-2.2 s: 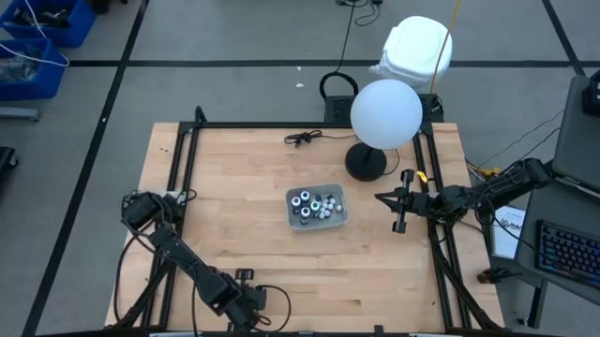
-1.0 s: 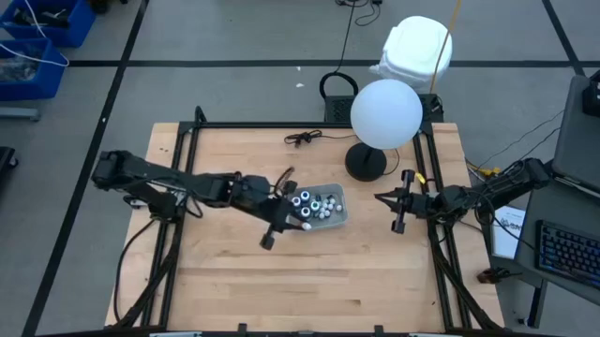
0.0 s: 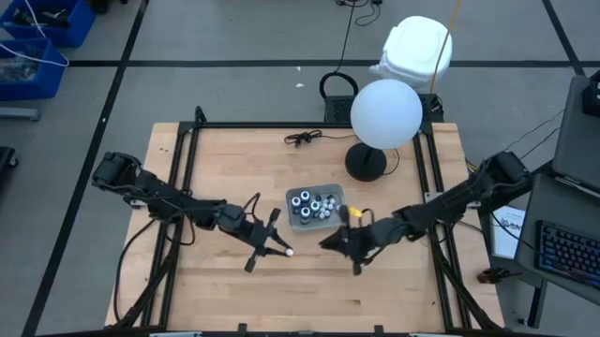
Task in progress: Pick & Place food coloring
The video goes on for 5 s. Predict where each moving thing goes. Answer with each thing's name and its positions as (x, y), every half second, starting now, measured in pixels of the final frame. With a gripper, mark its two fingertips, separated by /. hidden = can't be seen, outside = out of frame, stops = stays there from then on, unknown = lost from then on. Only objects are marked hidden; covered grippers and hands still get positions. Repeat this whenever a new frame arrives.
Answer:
robot's left gripper: (293, 251)/(291, 255) (294, 257)/(293, 261) (297, 250)/(295, 254) (297, 247)/(296, 251) (297, 246)/(296, 250) (297, 244)/(296, 248) (297, 244)/(295, 249) (290, 239)/(284, 255) (256, 234)/(256, 235) (250, 233)/(250, 235) (251, 233)/(250, 235)
robot's right gripper: (320, 244)/(320, 243) (303, 254)/(300, 247) (299, 251)/(296, 246) (296, 253)/(293, 248) (295, 250)/(291, 245) (292, 247)/(288, 242) (293, 246)/(291, 243) (305, 244)/(303, 241) (328, 215)/(326, 211) (332, 208)/(331, 204) (334, 208)/(334, 204)

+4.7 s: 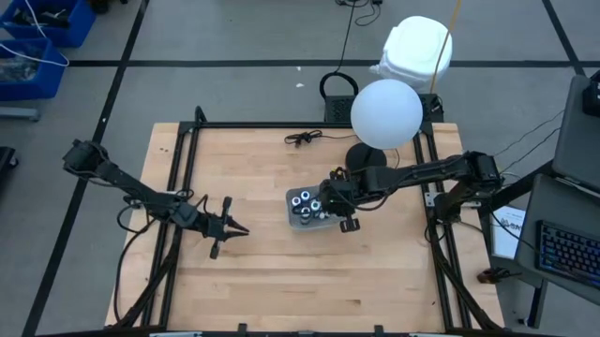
robot's left gripper: (250, 233)/(250, 235) (251, 233)/(250, 235) (251, 233)/(250, 235) (251, 233)/(250, 235) (251, 229)/(250, 232) (261, 204)/(261, 206) (250, 181)/(250, 181) (239, 186)/(239, 186) (231, 189)/(231, 189) (236, 197)/(236, 197) (236, 200)/(236, 200)
robot's right gripper: (334, 207)/(333, 203) (334, 214)/(333, 211) (333, 214)/(332, 211) (333, 216)/(332, 208) (337, 204)/(337, 197) (353, 209)/(353, 207) (369, 197)/(369, 196) (378, 205)/(378, 205) (381, 201)/(381, 201) (378, 201)/(378, 201) (376, 203)/(376, 202)

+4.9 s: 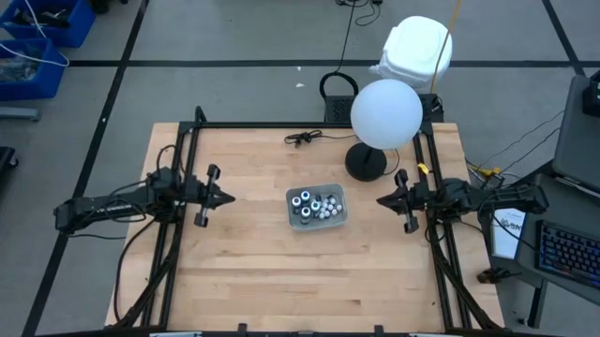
robot's left gripper: (236, 199)/(236, 199) (237, 199)/(237, 199) (240, 204)/(240, 204) (236, 209)/(236, 209) (231, 204)/(231, 204) (240, 204)/(240, 204) (239, 211)/(239, 211) (240, 207)/(240, 207) stops

